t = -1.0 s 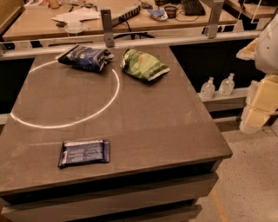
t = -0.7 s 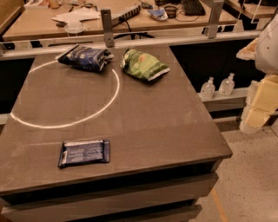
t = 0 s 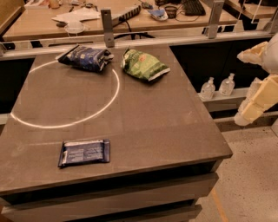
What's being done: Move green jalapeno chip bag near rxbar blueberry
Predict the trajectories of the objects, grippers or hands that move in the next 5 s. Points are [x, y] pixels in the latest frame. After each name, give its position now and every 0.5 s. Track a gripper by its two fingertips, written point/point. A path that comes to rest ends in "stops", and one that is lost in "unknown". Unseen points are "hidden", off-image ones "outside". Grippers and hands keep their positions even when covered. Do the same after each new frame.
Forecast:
robot gripper: [239, 122]/[239, 56] [225, 109]/[241, 54] [210, 98]/[236, 49] [195, 93]/[225, 48] [175, 91]/[207, 53] [158, 88]/[191, 54] [146, 84]/[178, 51] [142, 82]/[170, 53] [140, 79]/[162, 57] [144, 74]/[158, 59] [147, 70]/[154, 61]

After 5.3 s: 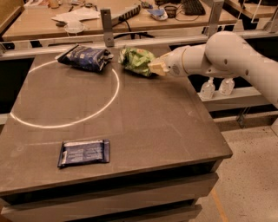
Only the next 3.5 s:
green jalapeno chip bag: [139, 62] [139, 71] [126, 86] [112, 99] [108, 109] [108, 118] [109, 121] [110, 121]
robot gripper: [149, 66]/[152, 62] [151, 71]/[153, 67] [139, 84]/[142, 79] [125, 97]/[128, 92] [117, 109]/[122, 101] [113, 121]/[120, 108] [115, 131]/[141, 98] [119, 138]/[162, 85]

